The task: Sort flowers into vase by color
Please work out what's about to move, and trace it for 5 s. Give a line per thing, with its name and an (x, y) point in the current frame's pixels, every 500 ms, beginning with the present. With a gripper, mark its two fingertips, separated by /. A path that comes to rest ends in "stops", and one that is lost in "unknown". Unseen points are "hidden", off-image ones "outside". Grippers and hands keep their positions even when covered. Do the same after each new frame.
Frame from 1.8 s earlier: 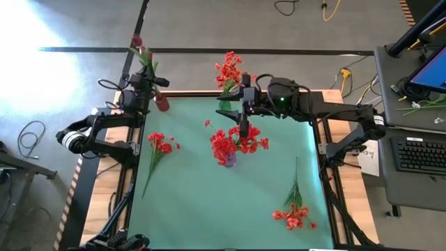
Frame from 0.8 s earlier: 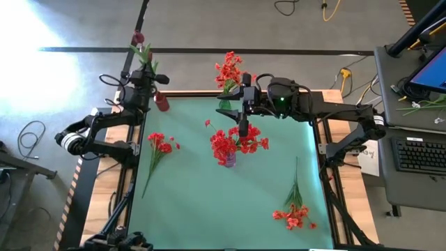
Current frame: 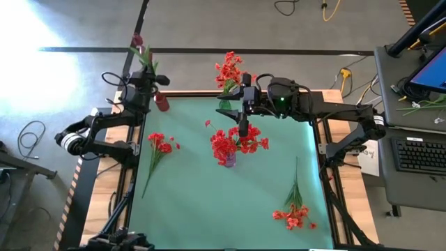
robot's left gripper: (150, 60)/(151, 60) (152, 68)/(159, 69) (156, 80)/(165, 82) (153, 83)/(161, 85) (170, 101)/(176, 106) (183, 126)/(187, 133) (163, 145)/(168, 149) (158, 161)/(166, 166) (152, 161)/(162, 167) (151, 160)/(159, 164) (156, 162)/(157, 162)
robot's right gripper: (217, 110)/(218, 99) (217, 110)/(218, 99) (218, 111)/(219, 101) (218, 111)/(219, 101) (229, 111)/(231, 101) (253, 120)/(257, 112) (266, 119)/(270, 112) (269, 117)/(274, 110) (268, 124)/(272, 117) (268, 131)/(272, 123) (268, 131)/(272, 123)

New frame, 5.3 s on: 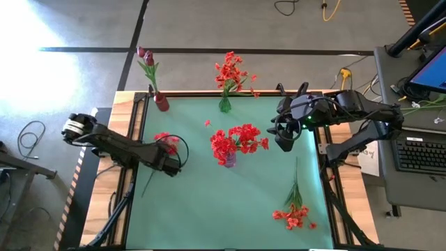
red flower bunch: (163, 151) (175, 144) (181, 138) (186, 131) (191, 125) (193, 121) (196, 117) (203, 115) (216, 116) (222, 117) (243, 106)
robot's left gripper: (158, 162)/(158, 162) (170, 154)/(170, 154) (175, 150)/(175, 150) (178, 141)/(178, 141) (181, 136)/(181, 136) (190, 139)/(190, 139) (194, 133)/(194, 133) (206, 121)/(206, 121) (216, 124)/(216, 124) (220, 124)/(220, 124) (210, 117)/(212, 123)
robot's right gripper: (268, 131)/(272, 123) (268, 130)/(272, 122) (268, 130)/(272, 122) (268, 129)/(272, 120) (263, 128)/(266, 119) (253, 129)/(255, 120) (238, 127)/(238, 115) (218, 134)/(218, 122) (215, 137)/(214, 118) (214, 130)/(214, 124) (224, 120)/(224, 118)

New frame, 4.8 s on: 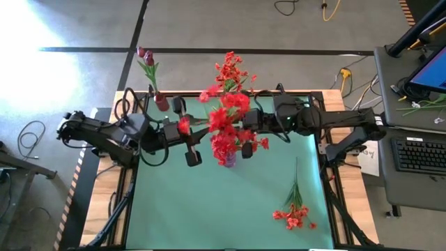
red flower bunch: (224, 116) (271, 92) (291, 86) (290, 95) (287, 108) (287, 127) (289, 140) (289, 146) (290, 145) (284, 149) (269, 150)
robot's left gripper: (217, 121)/(218, 124) (196, 112)/(199, 120) (194, 126)/(195, 133) (197, 136)/(198, 142) (200, 146)/(201, 152) (206, 153)/(207, 159) (214, 154)/(217, 165) (218, 155)/(221, 168) stops
robot's right gripper: (216, 127)/(216, 125) (251, 103)/(251, 102) (266, 104)/(266, 103) (274, 109)/(274, 108) (271, 124)/(272, 123) (275, 139)/(275, 138) (274, 157)/(274, 156) (272, 158)/(272, 157) (272, 158)/(271, 157) (263, 160)/(262, 159) (253, 162)/(253, 161)

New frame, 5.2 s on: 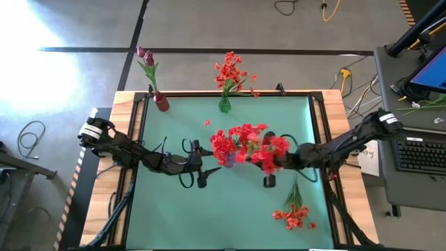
red flower bunch: (261, 151) (248, 149) (242, 146) (242, 145) (241, 144) (238, 143) (234, 141) (233, 141) (234, 144) stops
robot's right gripper: (245, 159)/(245, 158) (234, 151)/(235, 151) (230, 150)/(231, 149) (230, 150)/(231, 149) (231, 154)/(233, 148) (230, 153)/(231, 151) (228, 149)/(229, 148) (228, 150)/(229, 149) (227, 155)/(230, 148) (228, 158)/(233, 146) (233, 159)/(238, 147)

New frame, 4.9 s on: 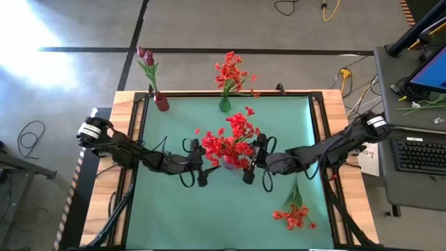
orange flower bunch: (294, 208) (294, 208) (294, 208) (294, 208) (294, 208) (294, 208) (294, 208) (303, 204) (303, 190) (292, 163) (282, 132)
robot's left gripper: (218, 153)/(221, 166) (212, 152)/(215, 165) (199, 149)/(202, 161) (193, 152)/(196, 163) (192, 164)/(193, 176) (189, 167)/(190, 179) (190, 164)/(191, 176) (191, 163)/(192, 174) (189, 157)/(189, 170) (185, 135)/(186, 152) (184, 131)/(184, 148)
robot's right gripper: (232, 158)/(237, 147) (242, 160)/(245, 148) (257, 162)/(262, 153) (288, 172)/(297, 167) (295, 175)/(303, 171) (293, 177)/(301, 174) (294, 175)/(301, 172) (295, 171)/(295, 171) (287, 162)/(287, 162) (281, 137)/(281, 137) (280, 109)/(280, 109)

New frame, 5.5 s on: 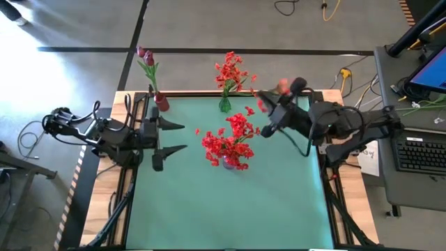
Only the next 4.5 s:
orange flower bunch: (272, 102) (245, 82) (221, 86) (211, 91) (212, 91) (213, 92) (209, 89) (204, 85) (184, 105) (173, 116)
robot's left gripper: (185, 128)/(187, 145) (186, 122)/(188, 138) (187, 121)/(188, 137) (194, 114)/(198, 130) (199, 111)/(205, 126) (201, 115)/(202, 119) (201, 115)/(201, 116) (184, 106)/(184, 106) (175, 116)/(175, 116) (177, 129)/(177, 129)
robot's right gripper: (260, 93)/(260, 92) (225, 113)/(225, 113) (202, 135)/(202, 135) (196, 137)/(196, 137) (196, 137)/(196, 137) (196, 137)/(196, 137) (197, 137)/(195, 138) (198, 131)/(196, 133) (204, 121)/(207, 117) (219, 133)/(221, 123)

